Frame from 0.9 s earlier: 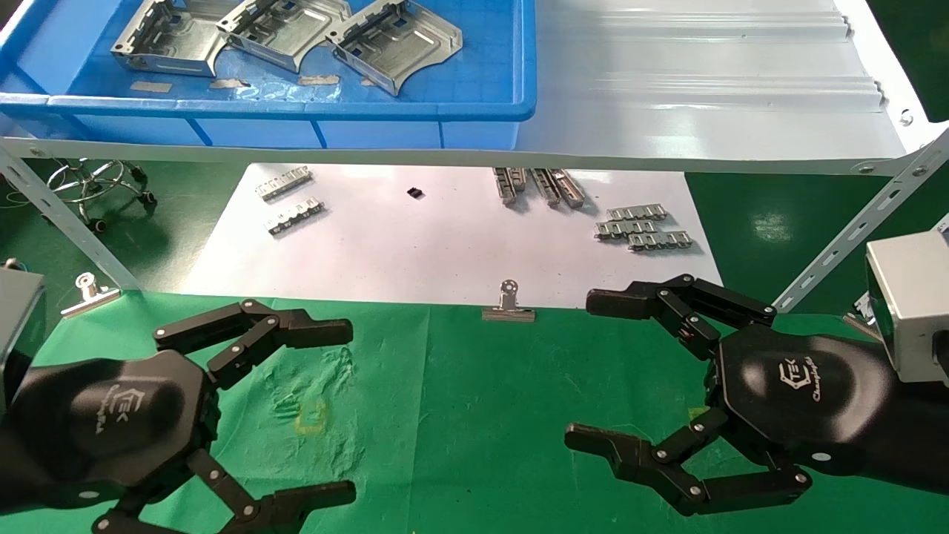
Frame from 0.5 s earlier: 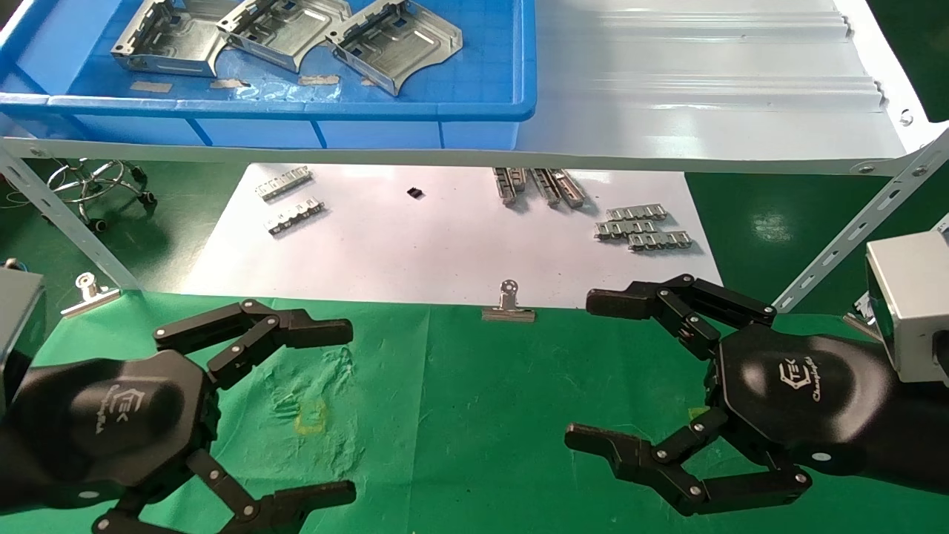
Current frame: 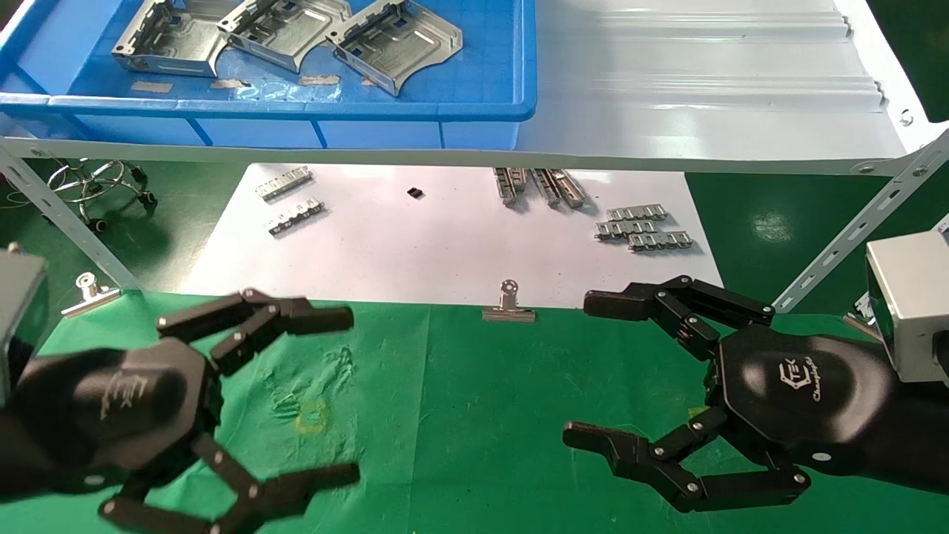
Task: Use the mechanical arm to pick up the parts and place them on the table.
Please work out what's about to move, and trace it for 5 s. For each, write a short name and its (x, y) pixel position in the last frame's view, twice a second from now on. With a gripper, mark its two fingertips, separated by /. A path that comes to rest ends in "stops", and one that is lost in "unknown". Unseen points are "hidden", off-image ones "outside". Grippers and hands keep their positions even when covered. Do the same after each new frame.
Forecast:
silver metal bracket: (172, 36) (172, 36) (172, 36) (172, 36) (172, 36) (171, 34) (164, 23) (151, 0) hidden (289, 170) (300, 377)
robot's left gripper: (353, 411)/(343, 302) (392, 164)/(352, 103) (305, 34)/outside (223, 10)/outside (184, 26)/(120, 3) (177, 36)/(125, 19) (164, 30)/(140, 22) outside outside (273, 149)/(269, 135) (292, 327)/(292, 316)
robot's right gripper: (528, 435)/(544, 310) (520, 419)/(534, 319) (511, 388)/(519, 341) (511, 369)/(513, 357) stops

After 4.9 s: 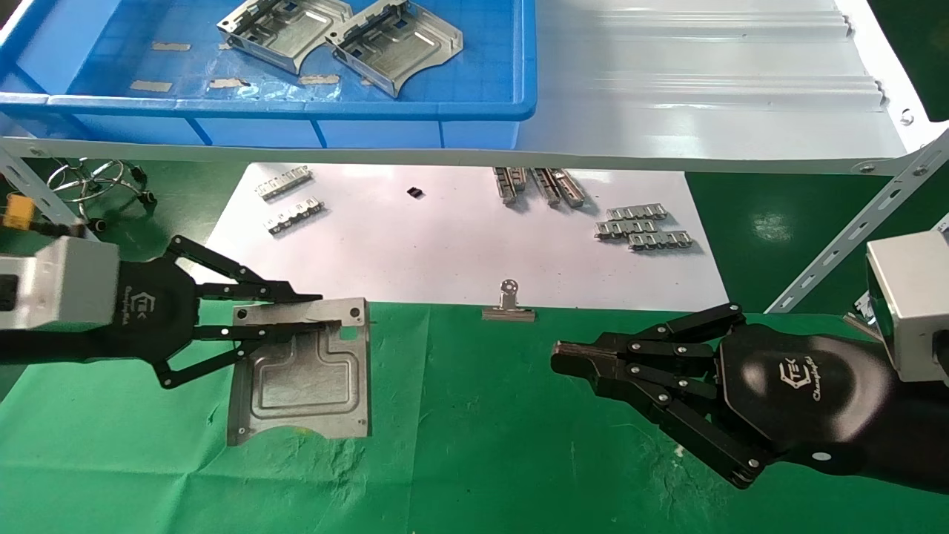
silver metal bracket: (300, 369) (302, 406) (304, 402) (303, 410) (300, 423) (303, 417) stops
robot's left gripper: (293, 305)/(292, 294) (300, 379)/(300, 370) (306, 371)/(306, 362) (304, 397)/(306, 388) (302, 399)/(304, 390) (305, 393)/(306, 371) (314, 393)/(312, 341) (321, 395)/(314, 319) (324, 409)/(317, 318) (322, 464)/(322, 347) (317, 516)/(325, 375)
robot's right gripper: (511, 366)/(512, 360) (511, 366)/(512, 360) (511, 366)/(512, 360) (511, 366)/(512, 360) (511, 366)/(512, 360) (511, 366)/(512, 360) (511, 366)/(512, 360) (511, 378)/(515, 349) (515, 407)/(527, 327) (526, 432)/(541, 312) (529, 437)/(545, 309)

